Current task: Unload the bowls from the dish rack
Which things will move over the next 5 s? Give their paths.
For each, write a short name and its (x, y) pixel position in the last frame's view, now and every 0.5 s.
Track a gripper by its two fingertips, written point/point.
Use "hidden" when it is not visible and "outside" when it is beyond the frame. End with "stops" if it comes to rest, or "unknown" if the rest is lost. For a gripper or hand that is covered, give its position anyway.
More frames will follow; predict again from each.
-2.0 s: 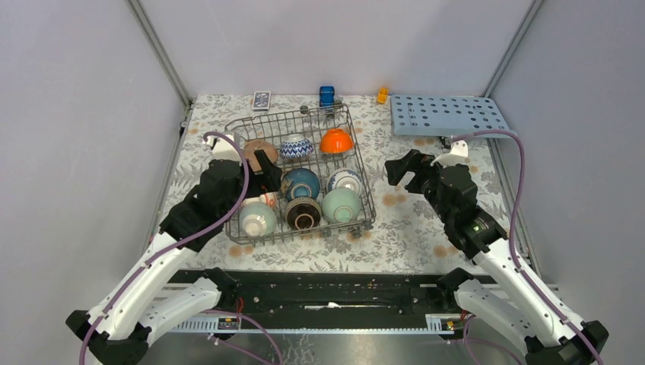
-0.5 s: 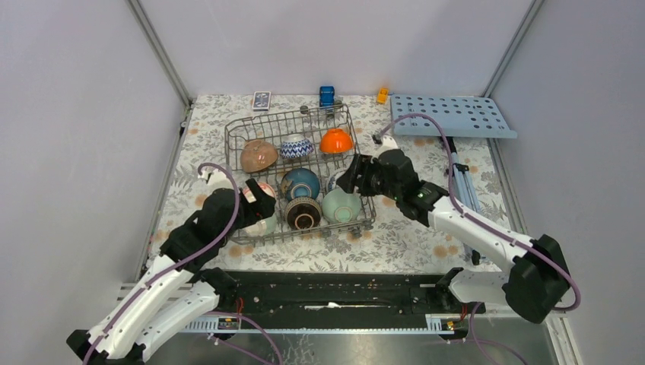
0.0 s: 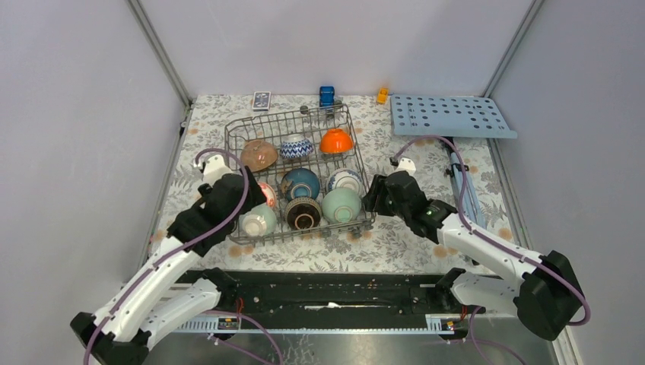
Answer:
tan bowl: (259, 155) (259, 155) (259, 155) (257, 157) (255, 162) (252, 168) (254, 170) (258, 172) (259, 174) (260, 177) (264, 187)
orange bowl: (337, 142) (337, 142) (337, 142) (335, 141) (329, 137) (321, 133) (319, 129) (316, 126) (313, 125) (308, 125) (297, 126)
blue zigzag bowl: (296, 147) (296, 147) (296, 147) (295, 147) (290, 148) (284, 149) (285, 148) (285, 147) (284, 147) (281, 149) (278, 155)
dark blue bowl: (300, 185) (300, 185) (300, 185) (301, 185) (303, 183) (306, 182) (310, 178) (314, 175) (316, 173) (318, 172) (321, 170)
dark brown patterned bowl: (303, 214) (303, 214) (303, 214) (305, 213) (311, 210) (319, 207) (326, 202) (335, 196) (338, 193) (342, 190) (347, 182)
white and blue floral bowl: (345, 184) (345, 184) (345, 184) (345, 181) (344, 174) (344, 167) (347, 162) (349, 155) (348, 152) (346, 148) (340, 142)
green bowl: (342, 206) (342, 206) (342, 206) (342, 203) (346, 196) (351, 188) (355, 181) (360, 171) (361, 167) (361, 162) (359, 152)
red and white bowl: (259, 198) (259, 198) (259, 198) (260, 199) (264, 203) (269, 207) (275, 207) (284, 207) (288, 207) (293, 209) (303, 210)
pale green bowl with white foot: (258, 219) (258, 219) (258, 219) (260, 220) (268, 224) (278, 227) (286, 226) (298, 224) (303, 223) (310, 222) (326, 219)
robot's left gripper: (232, 199)/(258, 187) (214, 196)/(232, 182) (222, 196)/(231, 189) (227, 196)/(230, 194) (232, 206)/(235, 204) (241, 215)/(242, 214) (248, 214)/(249, 213) (259, 217)/(260, 216) (262, 220)/(267, 215) (246, 212)/(264, 197) (207, 192)/(227, 173)
robot's right gripper: (364, 200)/(378, 202) (365, 203)/(377, 204) (365, 205)/(375, 206) (366, 200)/(373, 201) (371, 186)/(378, 186) (359, 164)/(383, 166) (353, 199)/(373, 203) (351, 201)/(365, 207) (354, 196)/(361, 199) (361, 188)/(366, 190) (367, 175)/(374, 176)

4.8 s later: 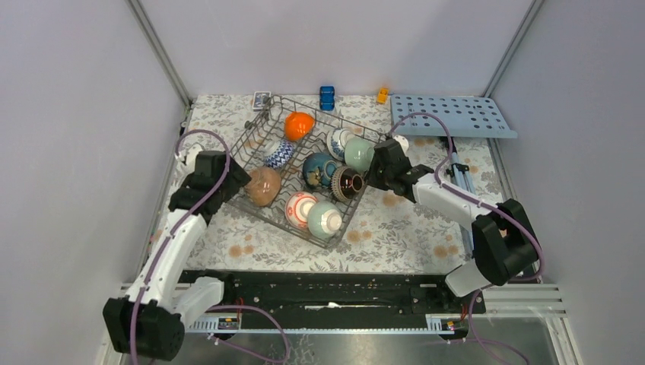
wire dish rack: (300, 169) (300, 169) (301, 170) (305, 173) (312, 176) (312, 176) (310, 174) (304, 173) stops
tan bowl: (263, 186) (265, 189) (266, 191) (270, 195) (279, 201) stops
orange bowl: (298, 126) (294, 127) (293, 128) (293, 130) (299, 134) (294, 136) (284, 136) (274, 137) (267, 138) stops
blue zigzag bowl: (278, 154) (277, 156) (276, 157) (278, 161) (287, 165) (285, 168) (279, 169) (273, 170) stops
dark blue bowl: (321, 170) (321, 170) (321, 169) (325, 171) (334, 174) (335, 173) (330, 168) (323, 164) (319, 161) stops
dark brown patterned bowl: (347, 184) (348, 180) (350, 179) (354, 179) (363, 183) (365, 179) (359, 170) (352, 165) (348, 160) stops
white and blue floral bowl: (341, 143) (338, 141) (337, 140) (338, 141) (346, 144) (342, 141) (332, 136) (322, 132) (315, 129) stops
green bowl: (360, 153) (358, 150) (358, 149) (360, 148) (368, 151) (365, 146) (355, 140) (346, 135) (339, 131) stops
red and white bowl: (301, 210) (306, 210) (308, 210) (313, 213) (324, 217) (329, 215) (330, 210) (328, 205) stops
pale green bowl with white foot: (324, 220) (329, 218) (332, 218) (338, 219) (351, 223) (358, 218) (358, 210) (356, 203) (355, 198) stops
robot's left gripper: (224, 194)/(244, 176) (201, 197)/(218, 180) (221, 208)/(226, 203) (226, 214)/(230, 208) (238, 221)/(242, 214) (243, 231)/(253, 216) (227, 218)/(247, 197) (222, 197)/(247, 179) (213, 197)/(238, 179) (220, 210)/(234, 200) (229, 206)/(233, 203)
robot's right gripper: (367, 179)/(372, 180) (365, 178)/(384, 181) (369, 189)/(385, 193) (361, 196)/(376, 200) (372, 202)/(377, 203) (379, 196)/(381, 196) (374, 185)/(376, 185) (367, 173)/(368, 172) (352, 167)/(371, 165) (366, 175)/(384, 176) (366, 191)/(384, 193)

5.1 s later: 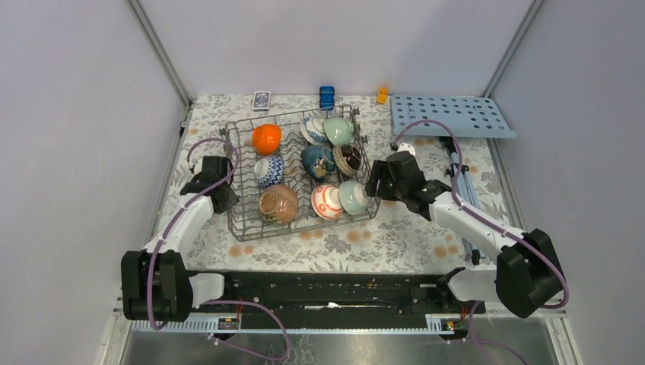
wire dish rack: (300, 171) (301, 169) (303, 169) (309, 160) stops
tan bowl: (278, 204) (279, 201) (281, 199) (287, 189) stops
orange bowl: (267, 138) (270, 136) (272, 134) (279, 126) stops
blue zigzag bowl: (269, 170) (271, 167) (273, 166) (279, 157) stops
dark blue bowl: (319, 161) (320, 159) (322, 158) (328, 151) stops
dark brown patterned bowl: (348, 160) (350, 159) (351, 158) (357, 150) stops
white and blue floral bowl: (315, 129) (318, 128) (320, 126) (326, 121) stops
green bowl: (339, 131) (342, 130) (343, 129) (349, 122) stops
red and white bowl: (326, 202) (328, 200) (328, 199) (334, 190) stops
pale green bowl with white foot: (355, 198) (356, 197) (357, 196) (362, 187) stops
robot's left gripper: (229, 206)/(234, 203) (230, 201)/(235, 198) (232, 199)/(237, 196) (240, 190)/(245, 186) (240, 185)/(252, 175) (228, 178)/(248, 159) (258, 190)/(274, 176) (261, 197)/(273, 185) stops
robot's right gripper: (366, 188)/(384, 190) (368, 185)/(386, 187) (372, 175)/(378, 176) (379, 168)/(381, 168) (373, 161)/(391, 165) (362, 157)/(382, 160) (315, 169)/(330, 173) (298, 174)/(317, 180) (296, 176)/(314, 183) (293, 179)/(310, 184) (291, 183)/(306, 187)

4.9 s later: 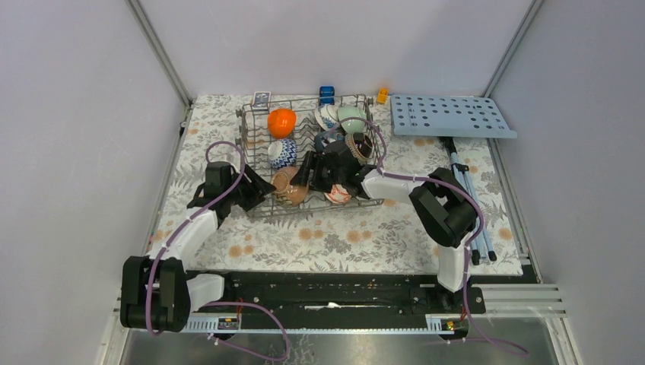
robot's right gripper: (291, 183)/(307, 187) (287, 182)/(300, 187) (287, 182)/(297, 187) (289, 180)/(295, 185) (288, 178)/(290, 182) (286, 175)/(288, 178) (285, 174)/(286, 176) (284, 174)/(285, 176) (285, 175)/(286, 177) (286, 178)/(289, 182) (287, 178)/(290, 182)

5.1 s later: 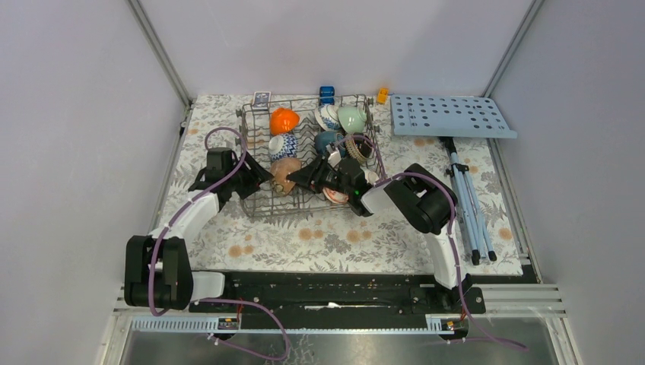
tan bowl: (285, 175) (284, 173) (282, 174) (282, 177) (281, 179) (281, 180) (281, 180) (303, 175) (332, 176) (349, 197) (347, 235)
pale green bowl with white foot: (364, 184) (364, 184) (366, 181) (370, 174) (371, 172) (371, 172) (371, 172) (371, 172) hidden (371, 172) (371, 172)
robot's left gripper: (260, 187)/(273, 176) (261, 182)/(273, 172) (262, 176)/(273, 166) (262, 178)/(273, 167) (260, 183)/(271, 172) (254, 165)/(267, 153) (252, 165)/(265, 152) (246, 156)/(263, 139) (259, 158)/(274, 139) (288, 167)/(310, 164) (303, 184)/(330, 196)
robot's right gripper: (287, 177)/(290, 181) (285, 173)/(287, 175) (281, 169)/(281, 169) (281, 169)/(281, 169) (281, 175)/(281, 175) (281, 177)/(281, 177) (281, 174)/(281, 174) (297, 176)/(297, 176) (325, 187)/(325, 187) (340, 224)/(340, 224) (349, 260)/(349, 260)

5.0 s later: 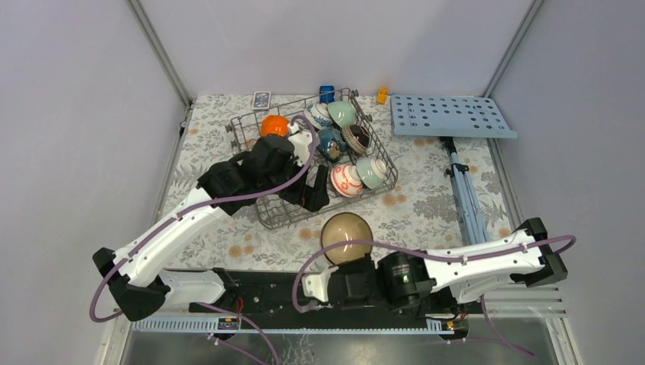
tan bowl: (347, 238) (341, 258) (337, 262) (336, 263) (335, 260) (334, 245) (311, 200) (248, 160) (209, 149) (201, 154) (203, 155)
robot's left gripper: (302, 188)/(329, 201) (310, 215)/(334, 239) (313, 223)/(332, 243) (321, 235)/(328, 243) (324, 243)/(325, 244) (322, 239)/(322, 240) (290, 188)/(291, 188) (227, 162)/(228, 162) (193, 164)/(193, 163) (192, 174)/(193, 174) (197, 174)/(197, 174)
robot's right gripper: (350, 263)/(350, 263) (349, 280)/(349, 280) (347, 282)/(347, 282) (345, 281)/(345, 281) (348, 281)/(348, 281) (342, 294)/(332, 266) (313, 290)/(323, 250) (322, 190)/(353, 176) (339, 210)/(367, 201) (341, 224)/(367, 215) (343, 223)/(369, 214)

